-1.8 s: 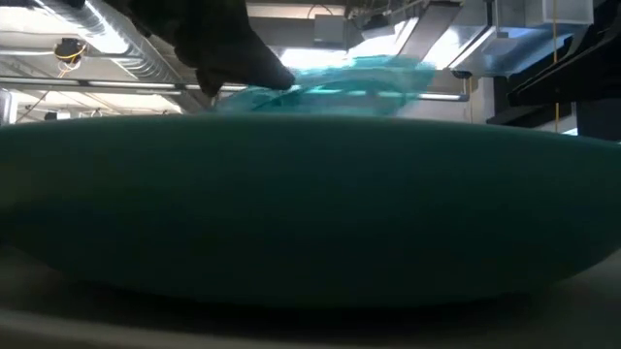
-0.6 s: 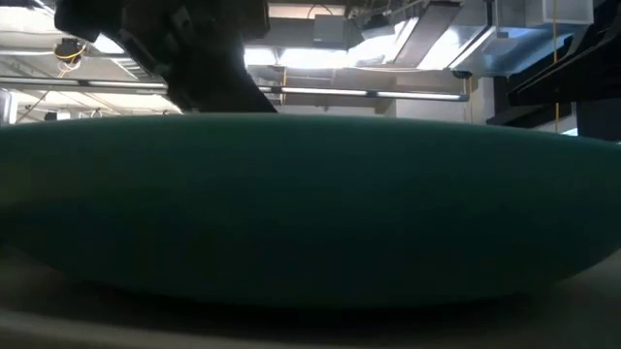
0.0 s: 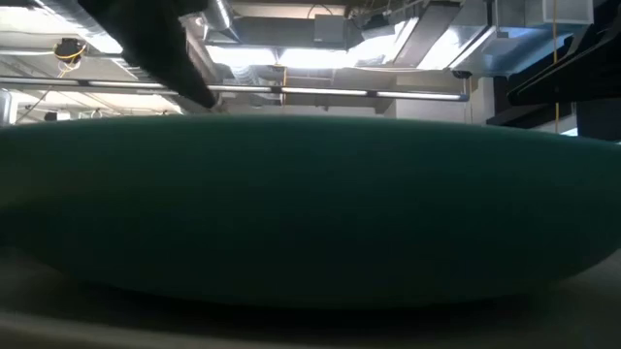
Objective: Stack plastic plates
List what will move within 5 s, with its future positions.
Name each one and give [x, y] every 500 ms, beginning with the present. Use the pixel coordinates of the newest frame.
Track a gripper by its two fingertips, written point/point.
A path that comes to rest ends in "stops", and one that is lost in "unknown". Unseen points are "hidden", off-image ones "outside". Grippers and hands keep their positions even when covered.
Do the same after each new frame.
translucent pink plate: hidden hidden hidden hidden hidden hidden hidden hidden hidden [327, 84] [332, 67]
robot's left gripper: [214, 103]/[214, 101] [185, 149]/[187, 152] [174, 182]/[179, 186] [158, 207]/[162, 212] [160, 211]/[163, 217] [157, 220]/[157, 222] [181, 214]/[181, 214] [242, 176]/[242, 176] [275, 132]/[275, 133] [259, 37]/[258, 36] [227, 24]/[225, 23]
robot's right gripper: [521, 85]/[512, 87] [520, 84]/[512, 86] [519, 83]/[511, 85] [519, 83]/[511, 85] [519, 83]/[511, 85] [518, 82]/[511, 85] [501, 91]/[497, 92] [478, 112]/[476, 112] stops

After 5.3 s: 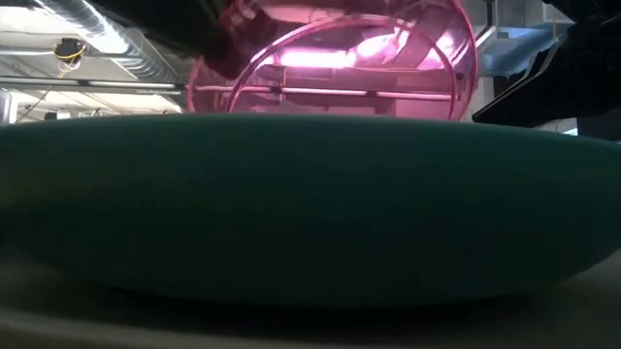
robot's left gripper: [225, 53]/[216, 47] [253, 89]/[231, 78] [314, 133]/[313, 137] [310, 168]/[312, 170] [259, 165]/[258, 165] [254, 153]/[255, 154] [253, 157]/[254, 158] [254, 157]/[255, 158] [263, 141]/[264, 139] stops
robot's right gripper: [477, 109]/[475, 109] [477, 110]/[475, 109] [477, 111]/[476, 110] [478, 117]/[476, 114] [471, 171]/[475, 164] [485, 205]/[490, 201] [472, 217]/[478, 213] [469, 226]/[470, 224] [445, 216]/[445, 216] [424, 216]/[424, 216] [385, 187]/[385, 187]

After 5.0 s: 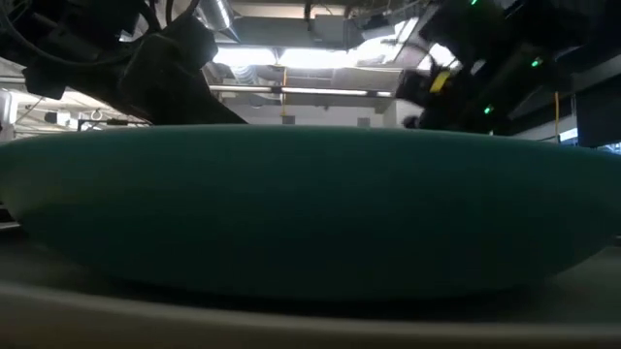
translucent yellow plate: hidden [338, 142] [340, 99] [339, 81] [332, 98] [328, 109] hidden hidden hidden hidden hidden
robot's left gripper: [261, 142]/[260, 137] [250, 136]/[248, 130] [246, 133]/[243, 127] [247, 133]/[247, 128] [238, 122]/[241, 120] [238, 122]/[241, 119] [241, 123]/[243, 120] [251, 128]/[251, 124] [251, 134]/[251, 130] [281, 148]/[284, 149] [282, 164]/[284, 164]
robot's right gripper: [385, 187]/[385, 187] [385, 131]/[385, 131] [398, 64]/[398, 64] [426, 95]/[426, 95] [440, 84]/[440, 84] [416, 91]/[411, 92] [452, 104]/[409, 116] [498, 105]/[459, 115] [491, 109]/[468, 117] [481, 134]/[469, 137] [476, 135]/[466, 137]

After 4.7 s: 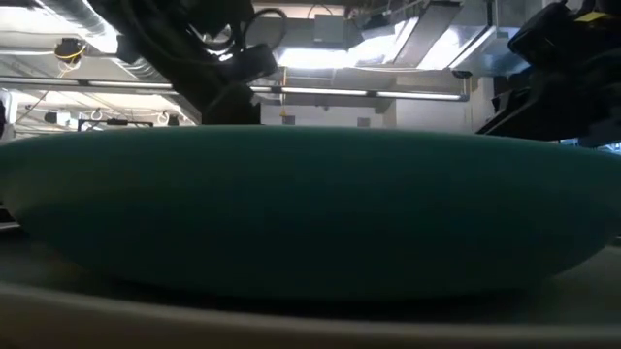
robot's left gripper: [281, 156]/[283, 157] [281, 162]/[285, 163] [271, 172]/[277, 174] [281, 183]/[288, 184] [304, 198]/[313, 202] [306, 200]/[316, 205] [319, 208]/[330, 213] [326, 215]/[336, 222] [331, 221]/[332, 223] [338, 212]/[338, 213] [349, 171]/[349, 171]
robot's right gripper: [478, 134]/[467, 137] [475, 137]/[466, 139] [472, 141]/[465, 141] [470, 143]/[464, 141] [472, 148]/[466, 146] [471, 148]/[466, 146] [468, 146]/[464, 142] [470, 149]/[465, 146] [466, 153]/[463, 148] stops

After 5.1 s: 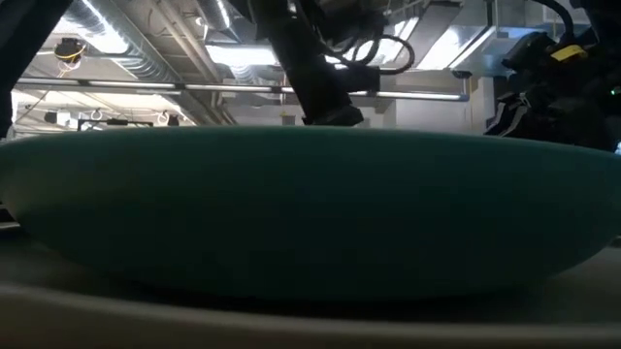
robot's left gripper: [350, 163]/[350, 163] [346, 153]/[346, 154] [294, 112]/[294, 112] [238, 63]/[238, 63] outside [245, 100]/[244, 100] [222, 97]/[190, 89] [251, 66]/[234, 61] [257, 52]/[252, 47] [219, 71]/[216, 67] [188, 87]/[188, 87]
robot's right gripper: [468, 154]/[464, 149] [475, 140]/[469, 138] [480, 140]/[473, 139] [478, 139]/[472, 138] [479, 139]/[474, 140] [486, 160]/[480, 161] [486, 168]/[480, 168] [475, 149]/[469, 150] [447, 124]/[444, 127] [441, 108]/[439, 111] [460, 110]/[460, 110]

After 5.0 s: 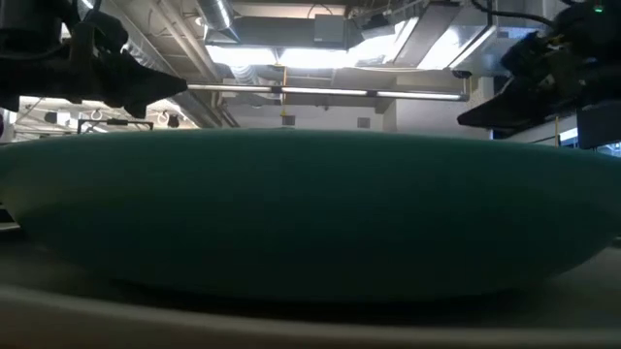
robot's left gripper: [188, 87]/[188, 87] [186, 81]/[186, 81] [185, 81]/[185, 81] [185, 85]/[184, 85] [185, 85]/[184, 85] [180, 71]/[180, 70] [168, 68]/[168, 68] [168, 80]/[168, 79] [167, 92]/[167, 92] stops
robot's right gripper: [460, 110]/[460, 110] [480, 96]/[480, 96] stops

